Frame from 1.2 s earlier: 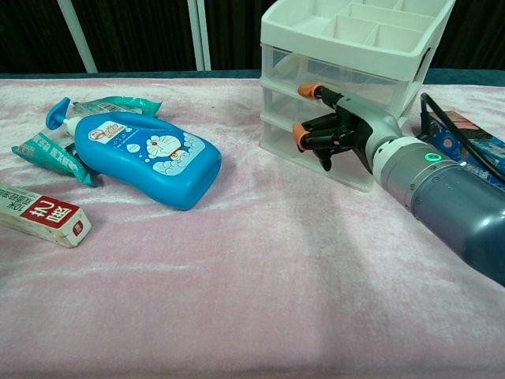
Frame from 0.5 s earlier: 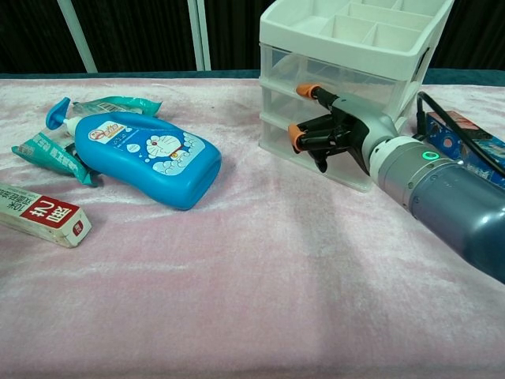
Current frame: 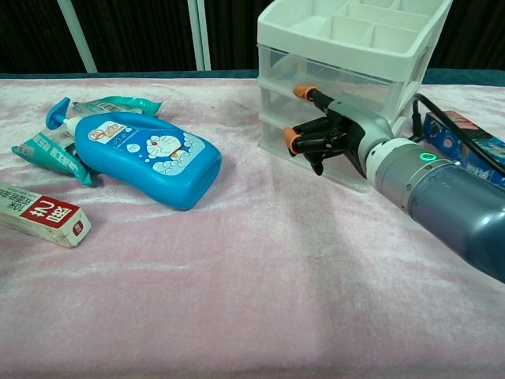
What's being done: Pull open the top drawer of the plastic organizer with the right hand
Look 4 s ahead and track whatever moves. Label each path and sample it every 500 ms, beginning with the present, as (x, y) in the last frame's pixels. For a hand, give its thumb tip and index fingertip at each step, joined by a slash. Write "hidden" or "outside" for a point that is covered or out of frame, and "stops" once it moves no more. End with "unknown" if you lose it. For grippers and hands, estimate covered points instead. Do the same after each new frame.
clear plastic drawer: (338, 66) (334, 69) (326, 77) (316, 84) (309, 97) (306, 107) (307, 107) stops
right robot hand: (287, 127)/(294, 91) (282, 132)/(289, 95) (274, 141)/(279, 102) (263, 153)/(266, 111) (261, 170)/(260, 126) (276, 200)/(271, 154) (327, 222)/(313, 174) outside outside

